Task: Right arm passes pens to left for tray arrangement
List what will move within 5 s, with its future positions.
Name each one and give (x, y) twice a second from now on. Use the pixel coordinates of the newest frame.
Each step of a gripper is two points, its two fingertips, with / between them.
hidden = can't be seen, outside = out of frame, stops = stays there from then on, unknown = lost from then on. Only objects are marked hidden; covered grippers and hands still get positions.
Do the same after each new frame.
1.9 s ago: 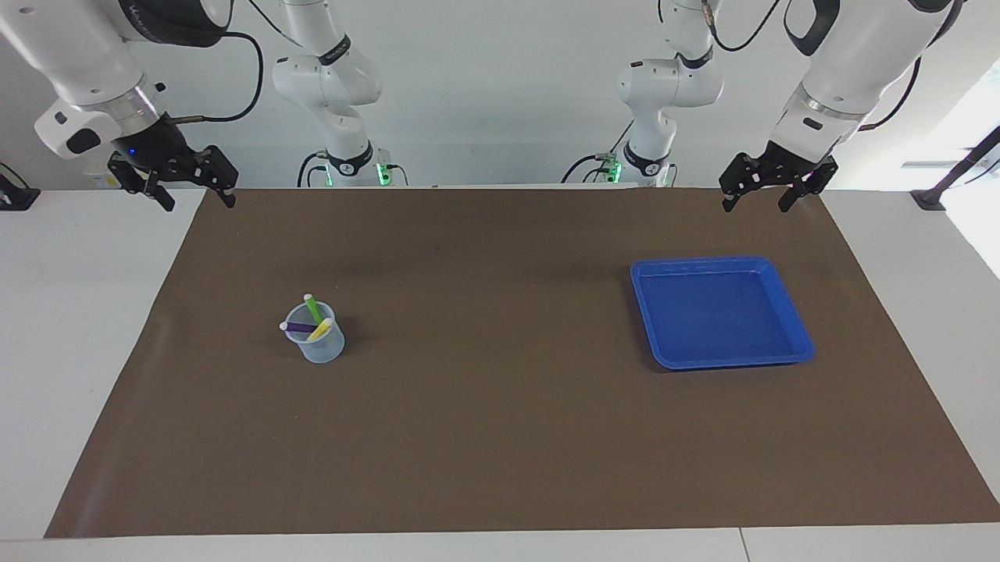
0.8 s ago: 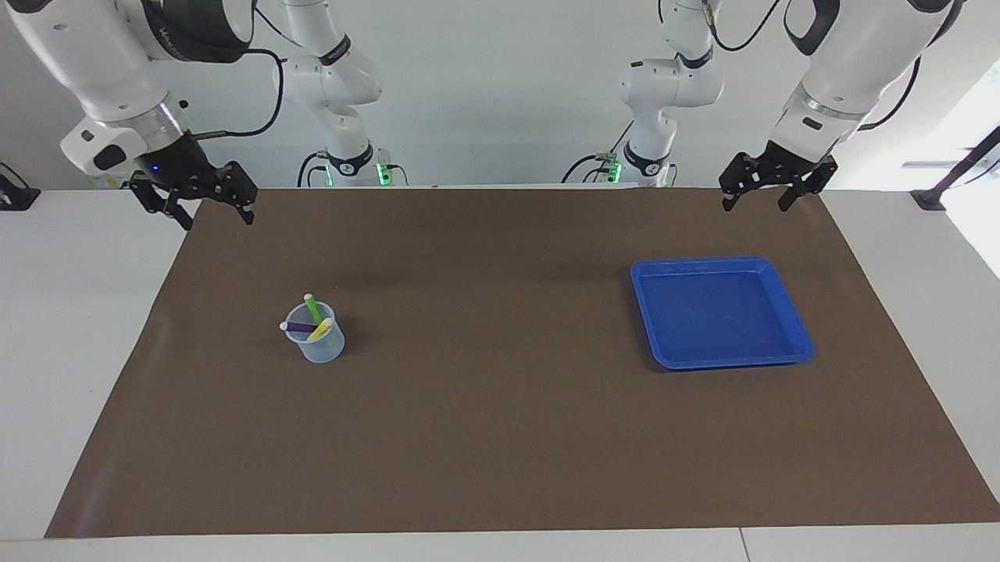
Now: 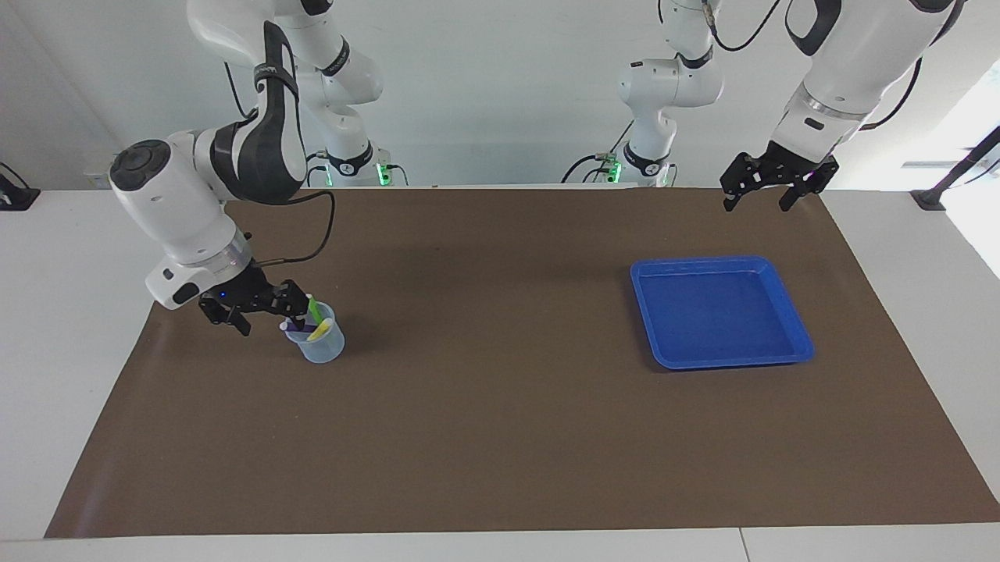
purple pen: (308, 329) (308, 329) (308, 329) (308, 329) (308, 329) (308, 329) (308, 329) (307, 327) (305, 325) (314, 291) (424, 255)
robot's left gripper: (731, 207)/(783, 206) (733, 207)/(784, 205) (732, 207)/(782, 203) (730, 207)/(779, 203) (729, 206)/(779, 202) (729, 206)/(779, 202) (729, 207)/(778, 202) (728, 207)/(777, 202) (728, 207)/(777, 202) (726, 209)/(771, 200) (697, 208)/(730, 191)
robot's right gripper: (250, 333)/(301, 327) (264, 338)/(301, 335) (271, 332)/(300, 330) (274, 326)/(301, 325) (275, 330)/(299, 329) (278, 332)/(297, 331) (279, 330)/(298, 329) (284, 327)/(293, 327) (286, 323)/(295, 322) (282, 279)/(293, 277) (406, 247)/(415, 247)

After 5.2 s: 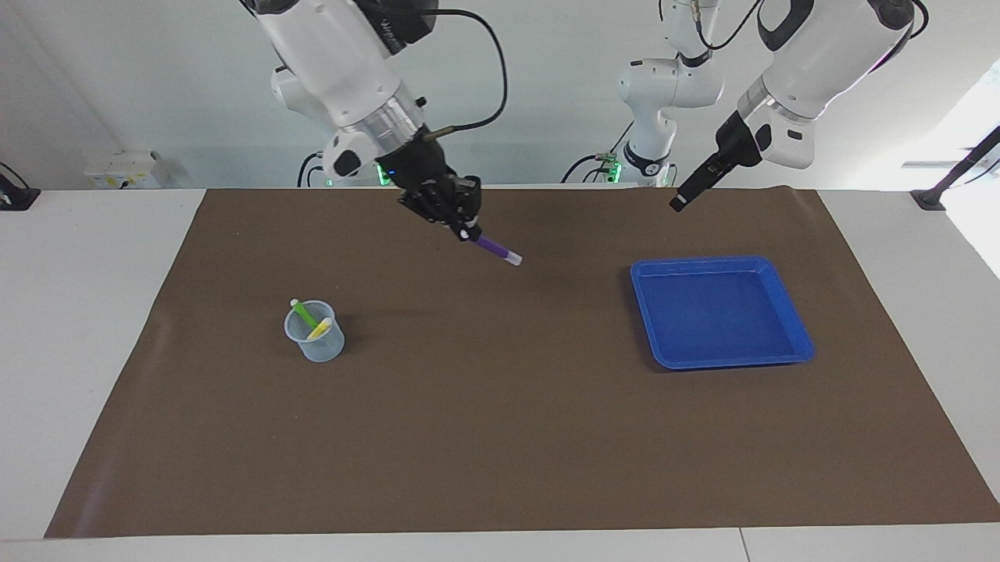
purple pen: (491, 247) (570, 232) (620, 214) (622, 214) (620, 217) (619, 219) (620, 218) (620, 215) (620, 215) (625, 219) (642, 229)
robot's left gripper: (677, 207)/(703, 185) (658, 213)/(661, 181) (658, 236)/(643, 197) (646, 239)/(632, 199) (631, 237)/(619, 202) (617, 232)/(610, 206) (616, 228)/(611, 212) (618, 227)/(615, 220) (618, 227)/(615, 220) (620, 230)/(619, 223) (639, 237)/(641, 233)
robot's right gripper: (472, 236)/(481, 235) (564, 217)/(572, 217) (597, 199)/(605, 198) (597, 201)/(605, 201) (595, 206)/(603, 206) (595, 207)/(602, 207) (595, 206)/(603, 207) (597, 205)/(605, 205) (597, 205)/(605, 205) (567, 207)/(602, 206) (453, 234)/(502, 226)

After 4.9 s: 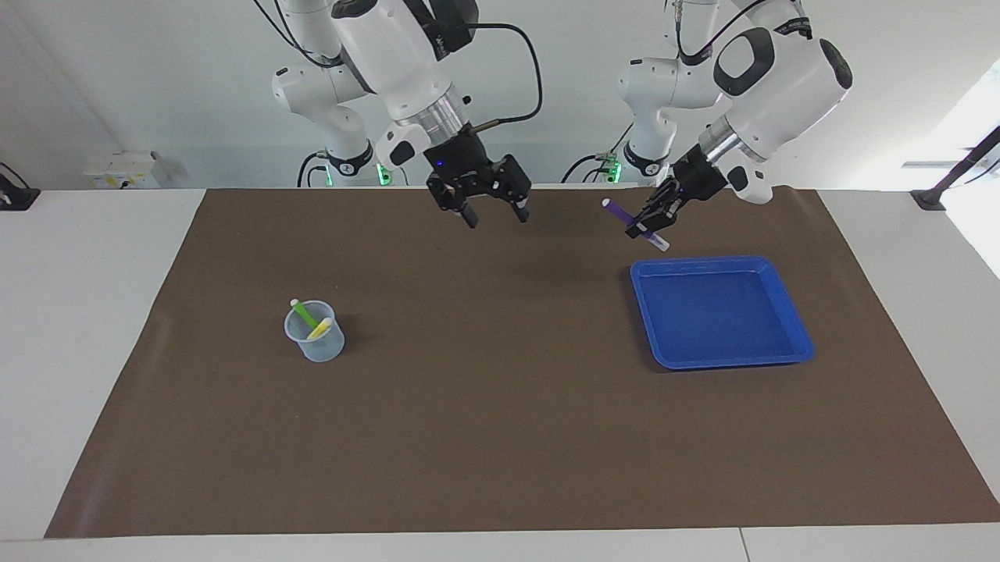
purple pen: (634, 225) (675, 248) (689, 277) (686, 309) (684, 315) stops
robot's left gripper: (632, 235)/(633, 230) (675, 262)/(681, 259) (685, 304)/(693, 303) (682, 317)/(689, 316) (681, 321)/(690, 320) (672, 321)/(707, 315) (672, 321)/(709, 315) (680, 303)/(720, 297) (679, 284)/(716, 273) (673, 269)/(704, 253) (673, 266)/(701, 247)
robot's right gripper: (476, 225)/(523, 219) (338, 283)/(389, 264) (304, 327)/(344, 301) (309, 333)/(337, 313) (313, 328)/(335, 312) (316, 329)/(335, 315) (317, 329)/(335, 316) (318, 328)/(335, 316) stops

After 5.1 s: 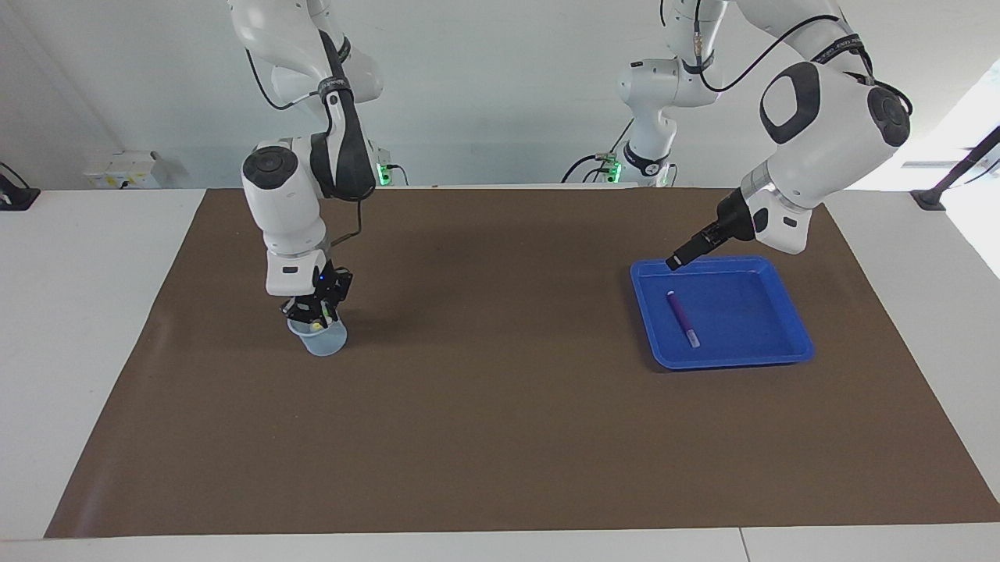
yellow pen: (316, 323) (303, 304) (382, 249) (448, 244) (602, 231) (611, 229) (607, 237) stops
robot's left gripper: (674, 266)/(701, 247) (674, 266)/(701, 247) (673, 266)/(699, 246) (670, 265)/(695, 244) (671, 253)/(667, 215) (670, 246)/(646, 207) (617, 247)/(598, 212) (616, 244)/(598, 206) (631, 262)/(607, 225) (629, 262)/(610, 230) (619, 256)/(611, 242)
robot's right gripper: (325, 326)/(333, 321) (302, 308)/(311, 303) (380, 250)/(390, 246) (500, 241)/(509, 240) (574, 223)/(579, 222) (579, 222)/(584, 222) (582, 231)/(587, 231) stops

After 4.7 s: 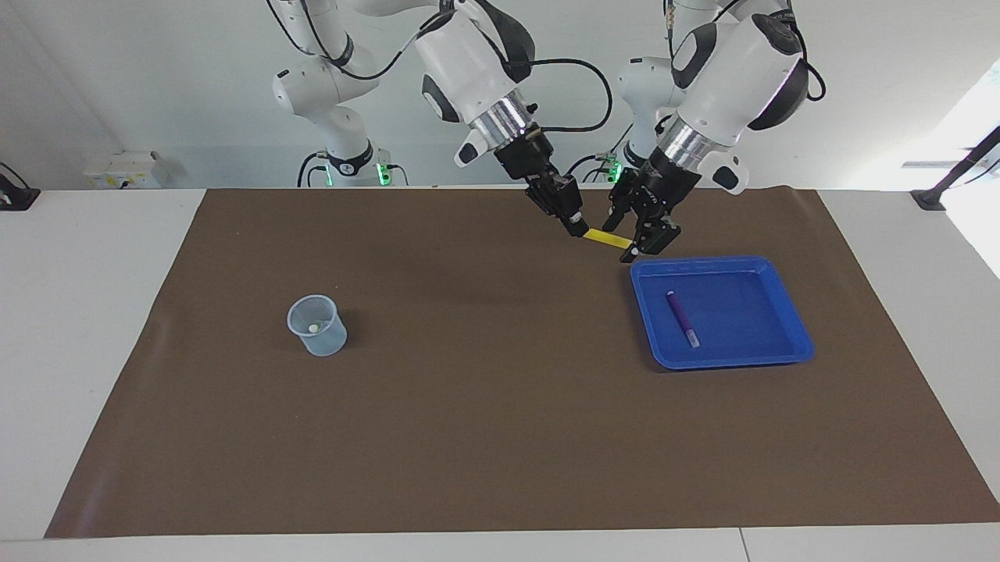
yellow pen: (611, 239) (606, 239) (607, 240) (613, 243) (637, 249) (694, 264) (716, 284) (715, 292) (713, 296) stops
robot's left gripper: (626, 261)/(609, 232) (615, 252)/(611, 244) (615, 252)/(611, 244) (619, 254)/(614, 247) (645, 265)/(643, 257) (704, 277)/(707, 272) (715, 297)/(722, 295) (712, 302)/(719, 301) (710, 306)/(717, 305) (701, 307)/(723, 305) (710, 291)/(749, 287)
robot's right gripper: (580, 233)/(585, 234) (578, 236)/(583, 237) (577, 236)/(583, 237) (560, 236)/(582, 237) (453, 258)/(498, 253) (321, 293)/(375, 281) (268, 322)/(322, 307) (280, 327)/(315, 317) (286, 337)/(319, 327) (293, 336)/(325, 326) (299, 336)/(327, 328)

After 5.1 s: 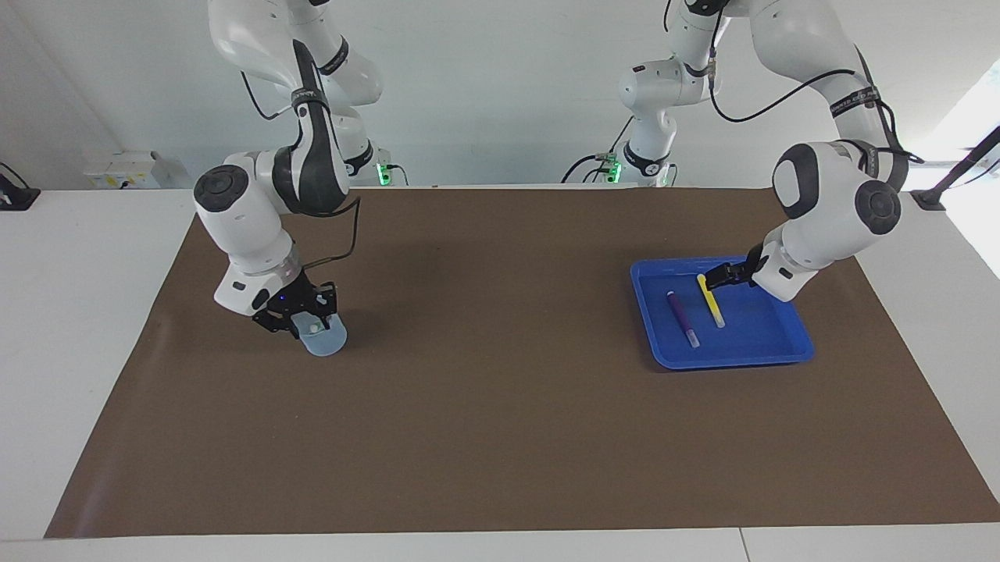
green pen: (317, 331) (317, 331) (316, 332) (313, 328) (296, 295) (366, 264) (484, 248) (568, 243) stops
robot's left gripper: (713, 284)/(752, 279) (689, 267)/(723, 251) (682, 249)/(704, 226) (672, 253)/(682, 224) (672, 256)/(671, 224) (667, 264)/(654, 226) (648, 260)/(627, 218) (611, 248)/(590, 205) (581, 244)/(562, 206) (592, 277)/(566, 239) (593, 276)/(569, 242)
robot's right gripper: (299, 336)/(327, 328) (301, 335)/(325, 328) (308, 332)/(317, 329) (305, 326)/(313, 323) (284, 299)/(295, 296) (353, 263)/(363, 260) (468, 246)/(477, 245) (560, 236)/(566, 235) (544, 242)/(550, 242) stops

